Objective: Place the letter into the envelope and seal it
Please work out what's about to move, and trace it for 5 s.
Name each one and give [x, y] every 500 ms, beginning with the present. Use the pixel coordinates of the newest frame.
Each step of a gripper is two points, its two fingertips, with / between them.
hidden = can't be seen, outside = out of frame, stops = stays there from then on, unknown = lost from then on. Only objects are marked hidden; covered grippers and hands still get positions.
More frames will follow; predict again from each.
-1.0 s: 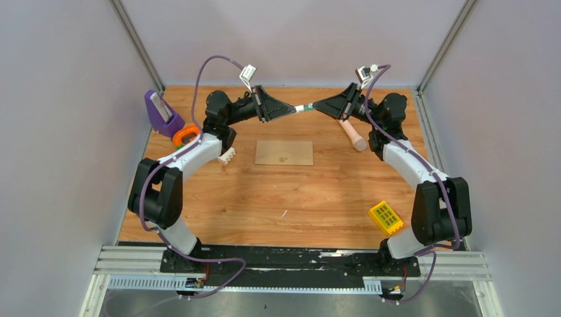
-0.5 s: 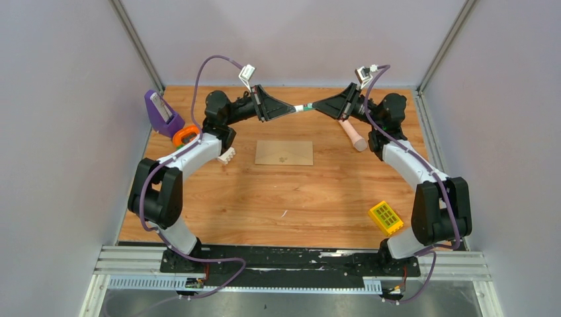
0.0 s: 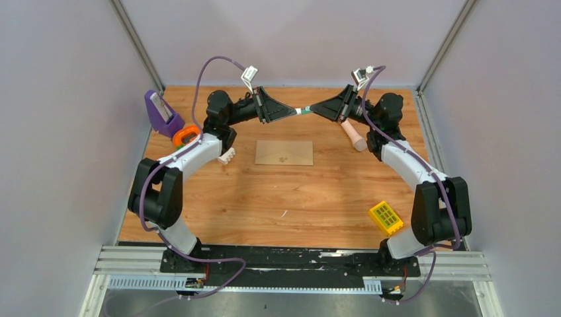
green and white glue stick: [303, 110] [302, 110] [299, 114] [298, 118] [323, 116] [340, 123] [336, 139] [331, 155] stops
robot's left gripper: [296, 111]/[296, 111] [295, 112]/[296, 112] [299, 117]/[299, 117] [303, 115]/[304, 118] [262, 98]/[269, 100] [234, 106]/[248, 113] [229, 119]/[244, 127] [227, 121]/[243, 129] [226, 120]/[242, 129] [224, 118]/[241, 128] [218, 118]/[237, 128]
robot's right gripper: [309, 107]/[310, 108] [306, 107]/[306, 108] [296, 113]/[297, 114] [291, 120]/[292, 121] [326, 110]/[327, 111] [343, 130]/[346, 130] [332, 157]/[334, 157] [330, 153]/[333, 153] [326, 154]/[329, 154] [324, 151]/[332, 150] [320, 144]/[340, 141]

